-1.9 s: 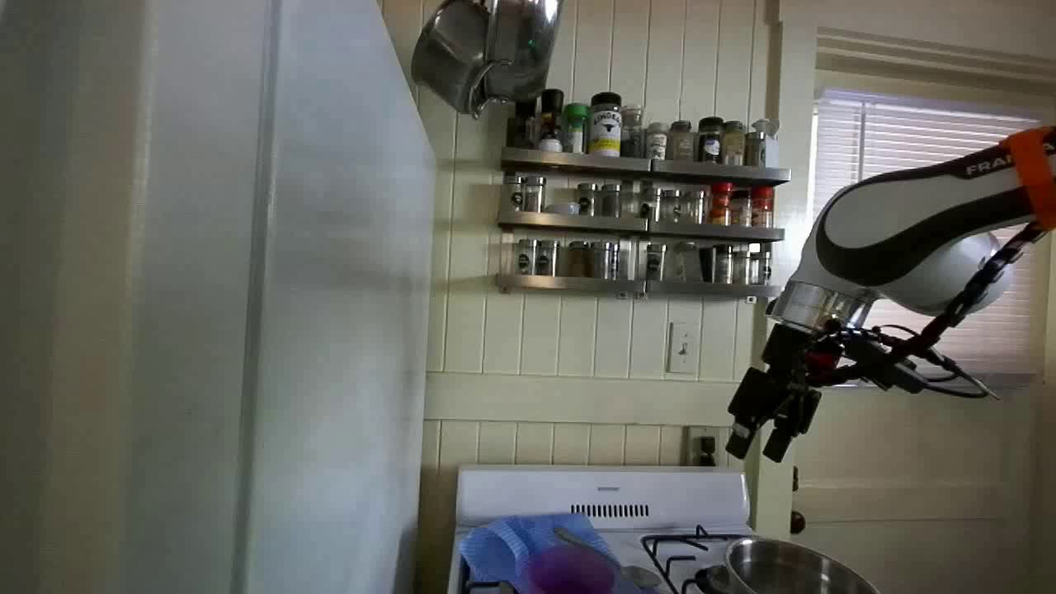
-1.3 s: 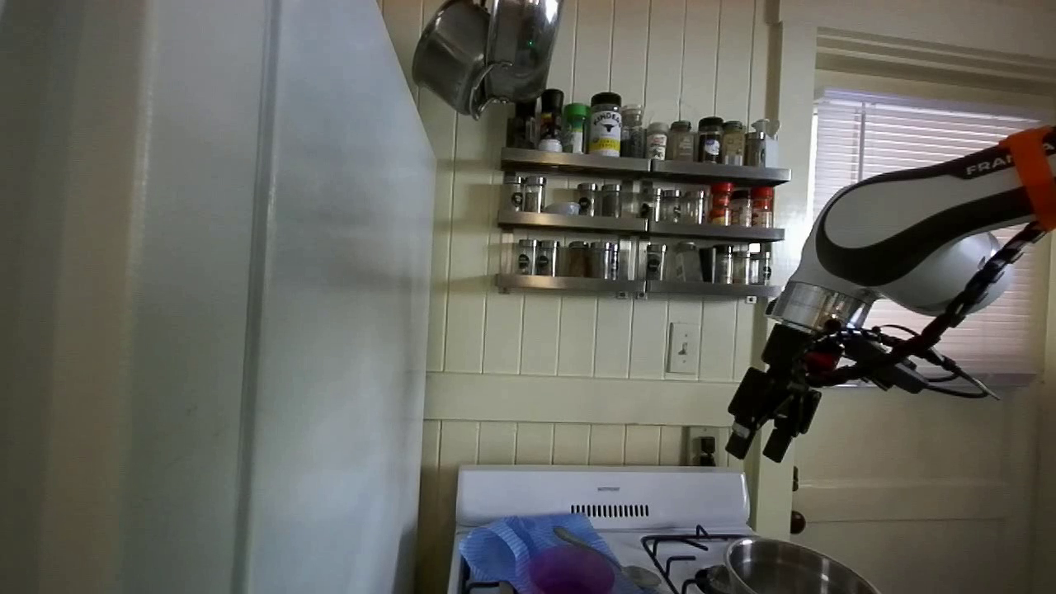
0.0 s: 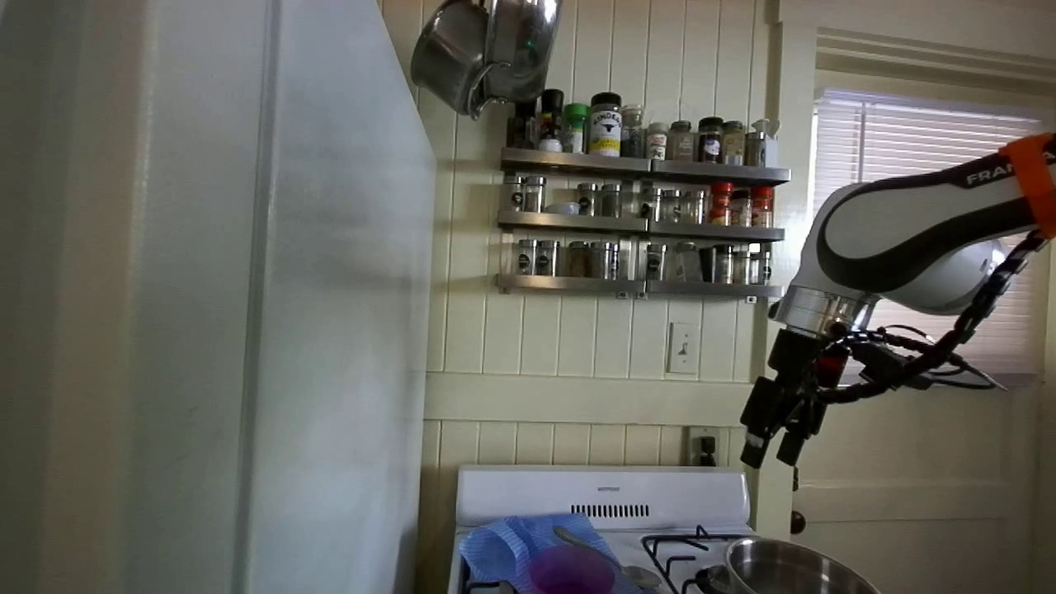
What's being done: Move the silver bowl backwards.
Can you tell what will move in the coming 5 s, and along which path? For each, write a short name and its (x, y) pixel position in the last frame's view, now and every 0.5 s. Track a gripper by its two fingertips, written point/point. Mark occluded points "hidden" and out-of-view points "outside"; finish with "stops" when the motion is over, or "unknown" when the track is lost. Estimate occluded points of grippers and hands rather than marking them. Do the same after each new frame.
gripper: (783, 463)/(750, 466) (827, 500)/(798, 507) (832, 507)/(803, 512) (839, 507)/(808, 510) (870, 532)/(833, 529) (879, 542)/(840, 538) (881, 544)/(841, 540) (883, 556)/(841, 548) (884, 567)/(838, 558) (879, 582)/(831, 572) outside/(835, 592)

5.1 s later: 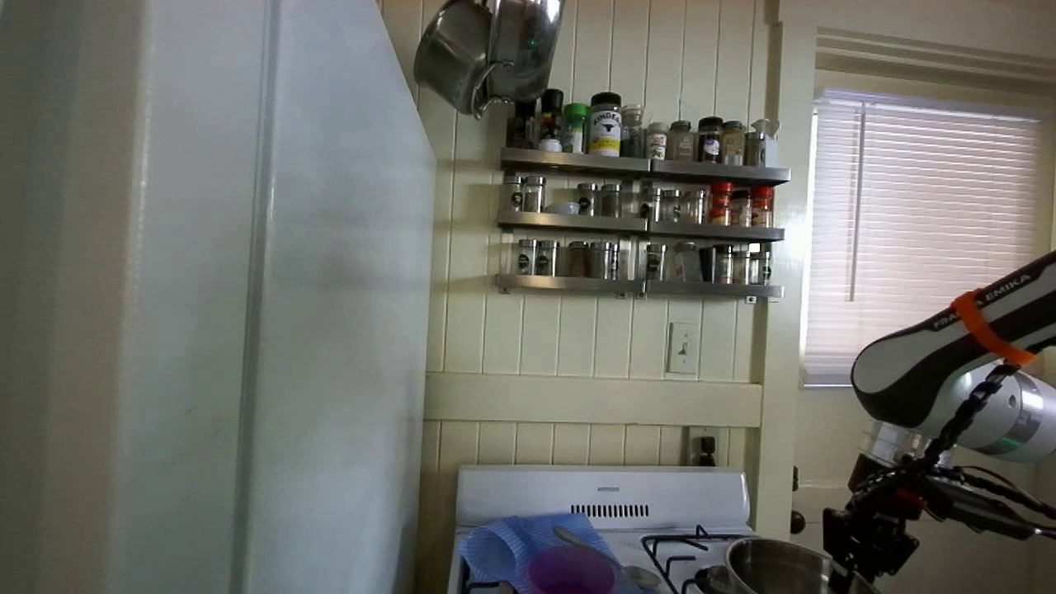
silver bowl: (800, 592) (798, 591) (795, 582) (791, 560) (792, 563) (800, 526) (795, 514) (789, 506) (785, 504) (781, 506) (773, 513)
gripper: outside/(836, 592) outside/(839, 592) (840, 584)/(835, 583) (836, 556)/(831, 556) (834, 560)/(830, 560) (847, 526)/(842, 524) (842, 504)/(837, 502) (843, 511)/(837, 509) (836, 504)/(830, 502) (834, 508)/(828, 506) (827, 516)/(821, 514)

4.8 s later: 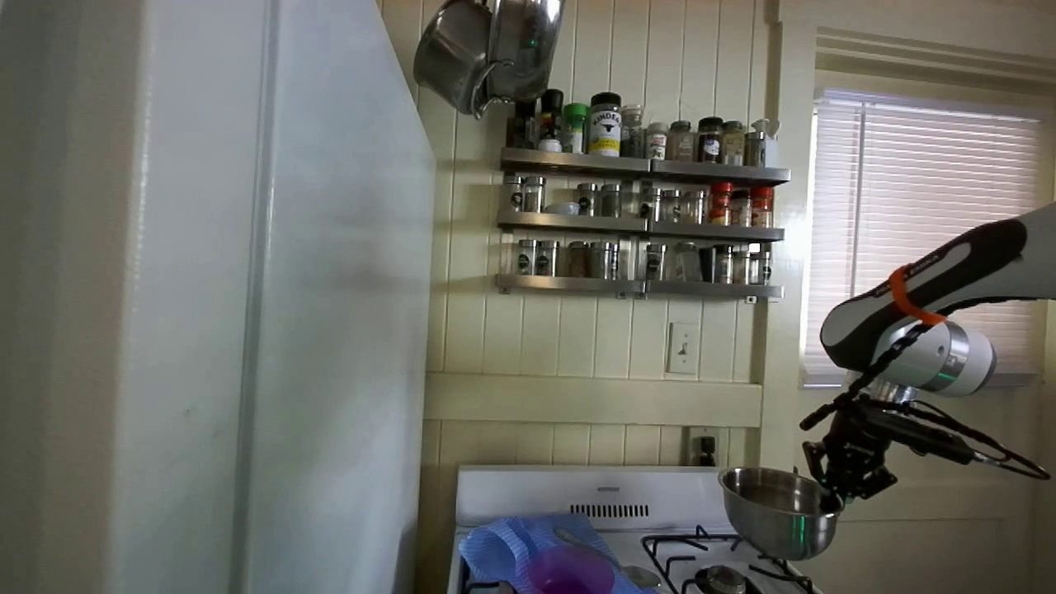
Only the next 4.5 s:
silver bowl: (779, 513) (763, 513) (753, 516) (744, 519) (737, 521) stops
gripper: (831, 514)/(826, 512) (815, 514)/(810, 512) (800, 516)/(794, 514) (793, 518)/(788, 517) (787, 520)/(782, 519) (782, 519)/(777, 518) (782, 522)/(776, 521) (794, 520)/(763, 512) (805, 502)/(755, 488) (801, 471)/(753, 459)

